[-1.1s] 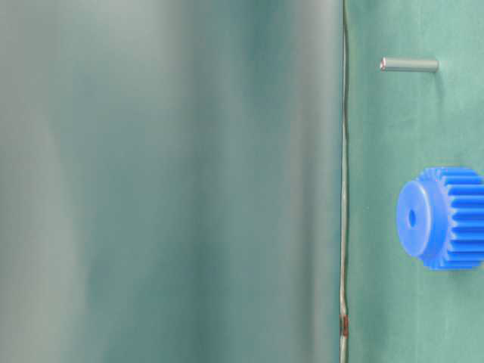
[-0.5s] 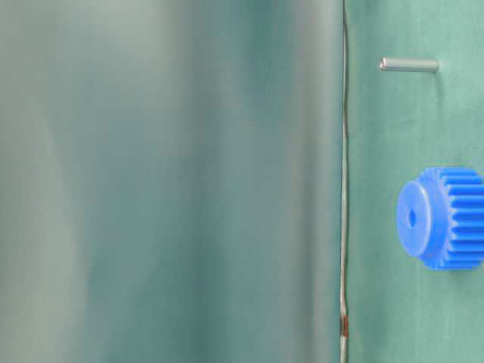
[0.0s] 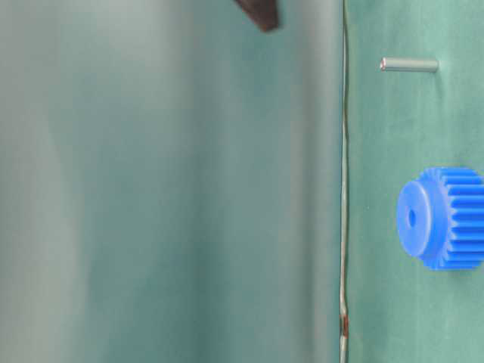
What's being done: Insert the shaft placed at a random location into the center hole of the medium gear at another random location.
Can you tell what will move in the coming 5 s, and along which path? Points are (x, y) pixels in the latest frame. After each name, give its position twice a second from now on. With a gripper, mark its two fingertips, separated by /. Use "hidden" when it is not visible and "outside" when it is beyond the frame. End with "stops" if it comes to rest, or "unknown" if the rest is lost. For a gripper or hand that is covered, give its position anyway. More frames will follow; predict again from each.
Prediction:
silver metal shaft: (409, 65) (409, 65) (409, 65) (401, 67) (366, 75) (348, 86) (355, 170) (362, 210) (369, 214) (376, 218) (387, 218)
black robot gripper: (270, 30)/(265, 25) (361, 60)/(344, 53) (387, 70)/(370, 64) (377, 71)/(373, 68) (343, 76)/(338, 73) (323, 89)/(319, 86) (328, 173)/(324, 169) (333, 214)/(329, 209) (340, 218)/(336, 214) (347, 222)/(343, 218) (357, 224)/(353, 219)

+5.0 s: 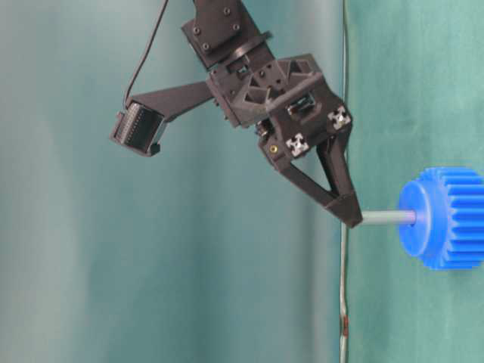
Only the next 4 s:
silver metal shaft: (386, 218) (395, 221) (407, 220) (419, 218) (431, 217) stops
black robot gripper: (357, 224)/(352, 219) (366, 228)/(361, 223) (381, 227)/(376, 221) (395, 225)/(390, 220) (410, 223)/(404, 218) (398, 229)/(385, 218) (382, 234)/(364, 217) (288, 203)/(282, 189) (234, 111)/(229, 104)

